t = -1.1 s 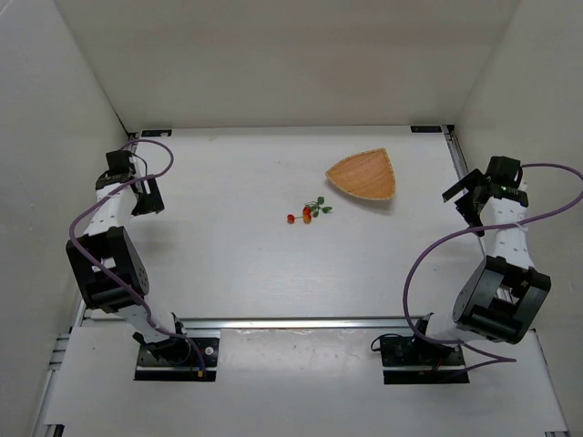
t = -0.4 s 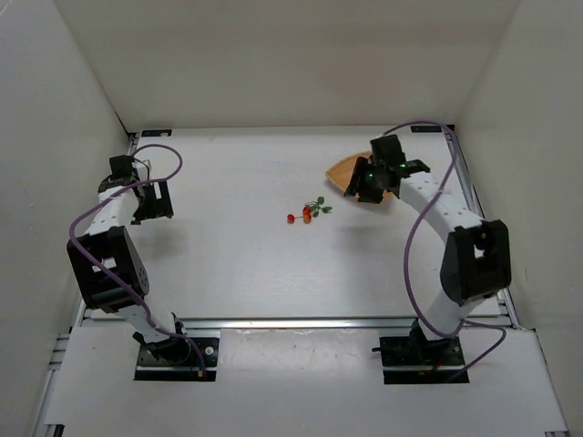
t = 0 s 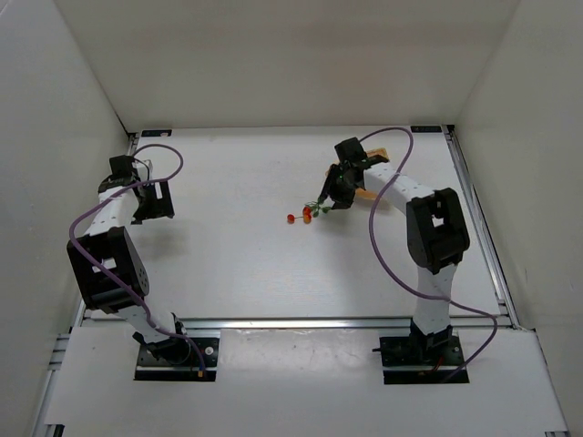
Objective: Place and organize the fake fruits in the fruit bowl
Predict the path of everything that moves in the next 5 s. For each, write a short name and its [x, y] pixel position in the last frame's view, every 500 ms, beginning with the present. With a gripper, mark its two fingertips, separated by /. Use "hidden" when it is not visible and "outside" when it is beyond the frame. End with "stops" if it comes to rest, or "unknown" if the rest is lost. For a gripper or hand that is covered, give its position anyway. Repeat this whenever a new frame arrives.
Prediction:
cherry sprig with green leaves: [315, 209] [315, 210] [316, 206] [324, 192] [354, 166] [359, 171] stops
robot's left gripper: [143, 222]/[171, 216] [143, 222]/[171, 216] [143, 222]/[171, 216] [145, 221]/[173, 216] [223, 186]/[246, 198] [277, 197]/[293, 216] [281, 211]/[291, 225] [287, 215]/[291, 220] [304, 190]/[309, 196] [349, 166]/[354, 173] [344, 148]/[360, 168]
robot's right gripper: [321, 201]/[332, 207] [320, 204]/[329, 211] [325, 208]/[325, 208] [322, 186]/[322, 186] [368, 157]/[368, 157] [365, 166]/[377, 179] [369, 156]/[383, 170] [370, 164]/[385, 177] [380, 164]/[395, 177] [392, 170]/[406, 184] [398, 174]/[412, 188]

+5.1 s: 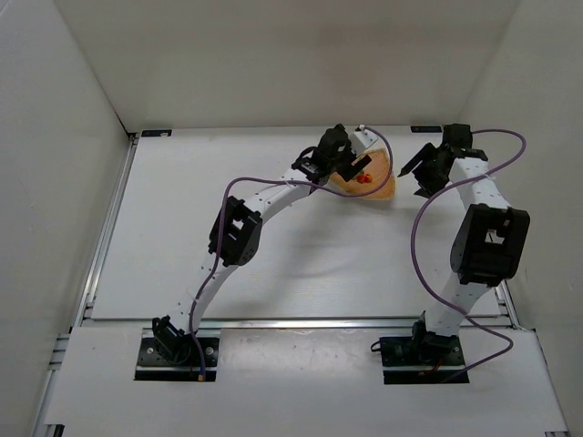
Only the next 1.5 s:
robot's left gripper: [337, 144]/[355, 165] [188, 142]/[215, 153] [96, 226]/[127, 222] [106, 232]/[136, 224]
robot's right gripper: [401, 176]/[416, 192] [426, 183]/[443, 204] [434, 187]/[450, 209] [432, 188]/[449, 210]

